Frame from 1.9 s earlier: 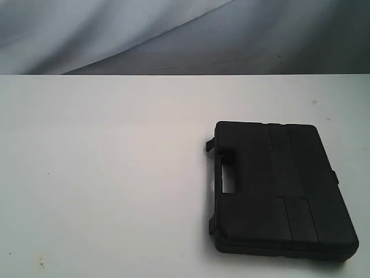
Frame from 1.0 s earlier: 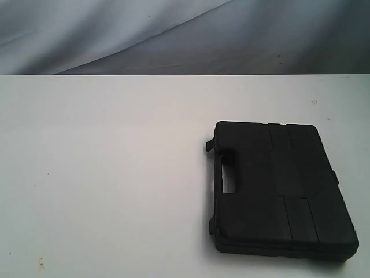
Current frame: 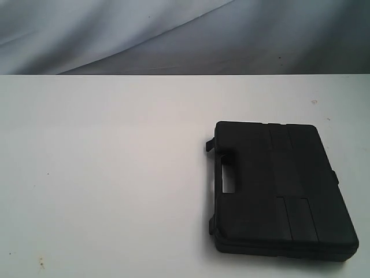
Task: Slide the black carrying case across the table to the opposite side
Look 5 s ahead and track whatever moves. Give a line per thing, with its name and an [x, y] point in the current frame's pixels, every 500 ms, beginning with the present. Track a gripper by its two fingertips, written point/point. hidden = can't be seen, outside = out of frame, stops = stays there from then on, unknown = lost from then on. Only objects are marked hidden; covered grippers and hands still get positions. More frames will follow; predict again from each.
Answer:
robot's right gripper: outside [351, 172]/[351, 172] [234, 146]/[234, 146] [227, 143]/[227, 143] [218, 136]/[218, 136] [201, 144]/[222, 145] [200, 152]/[223, 152] [205, 160]/[227, 160] [206, 176]/[225, 177] [210, 177]/[218, 178] [209, 178]/[218, 178]

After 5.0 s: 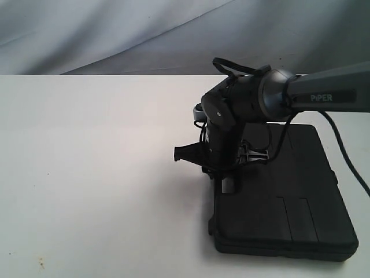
black carrying case: [280, 189] [268, 187] [236, 180] [204, 173] stops
robot's right gripper: [209, 178]/[218, 178] [199, 176]/[208, 177] [164, 171]/[172, 171] [145, 165]/[153, 166] [144, 165]/[153, 166] [136, 165]/[159, 167] [135, 139]/[160, 141] [141, 129]/[141, 129] [151, 108]/[151, 108] [225, 106]/[225, 106] [323, 108]/[323, 108]

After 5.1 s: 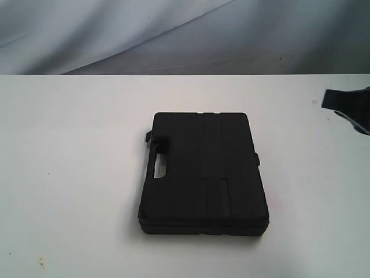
robot's right gripper: [340, 106]/[340, 106] outside outside outside outside stops

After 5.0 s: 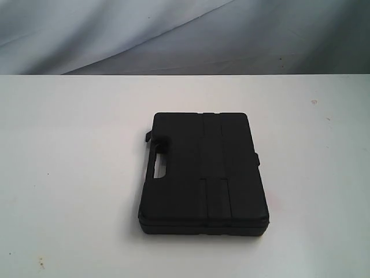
black carrying case: [204, 173] [204, 173] [204, 173] [204, 173] [204, 173] [204, 173] [204, 173] [204, 173] [204, 173] [204, 173] [185, 173]
robot's left gripper: outside outside outside [75, 137]/[75, 137] [151, 141]/[151, 141] [157, 156]/[157, 156] [154, 153]/[170, 154] [154, 162]/[175, 163] [157, 171]/[177, 172] [159, 174]/[178, 175] [165, 173]/[173, 174]

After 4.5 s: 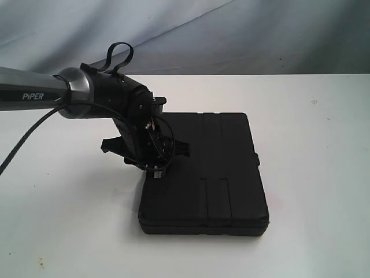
black carrying case: [204, 173] [185, 173] [165, 173] [146, 173] [126, 172] [107, 170] [99, 170] stops
robot's left gripper: [159, 174]/[178, 175] [165, 173]/[173, 174] [152, 174]/[160, 174] [108, 173]/[116, 173] [91, 173]/[99, 173] [73, 172]/[81, 172] [62, 172]/[70, 172] [62, 172]/[70, 172] [51, 170]/[72, 169] [51, 149]/[74, 148] [26, 153]/[51, 152]

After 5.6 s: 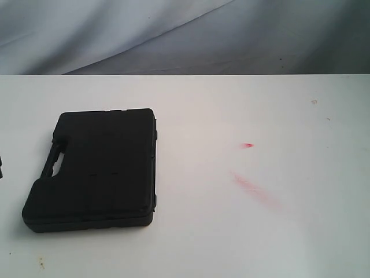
robot's left gripper: outside/[10, 162] outside outside outside outside outside outside outside stops

